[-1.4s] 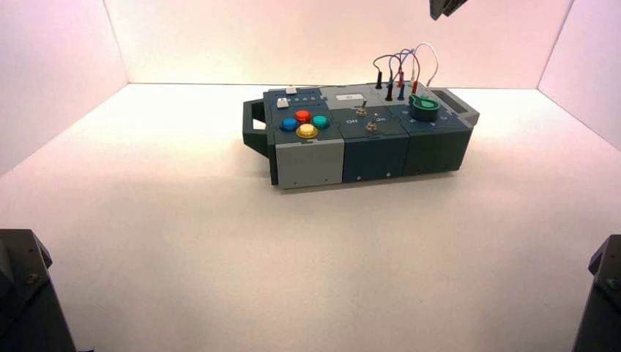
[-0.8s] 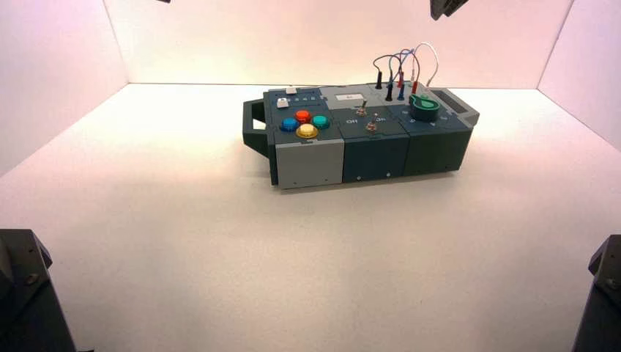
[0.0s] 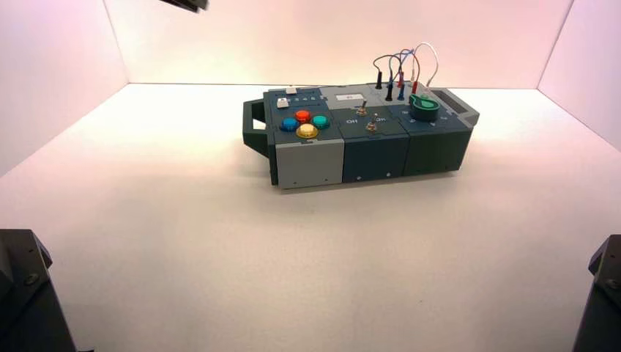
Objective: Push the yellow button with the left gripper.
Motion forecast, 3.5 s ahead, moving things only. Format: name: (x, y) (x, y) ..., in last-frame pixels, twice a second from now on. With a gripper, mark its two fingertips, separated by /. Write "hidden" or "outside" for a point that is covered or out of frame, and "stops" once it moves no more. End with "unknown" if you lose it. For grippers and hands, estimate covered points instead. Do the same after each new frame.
left gripper: (197, 12)/(206, 9) (256, 55)/(262, 54) (288, 84)/(292, 83) (296, 109)/(300, 108) (300, 120)/(304, 119) (302, 126)/(306, 125) stops

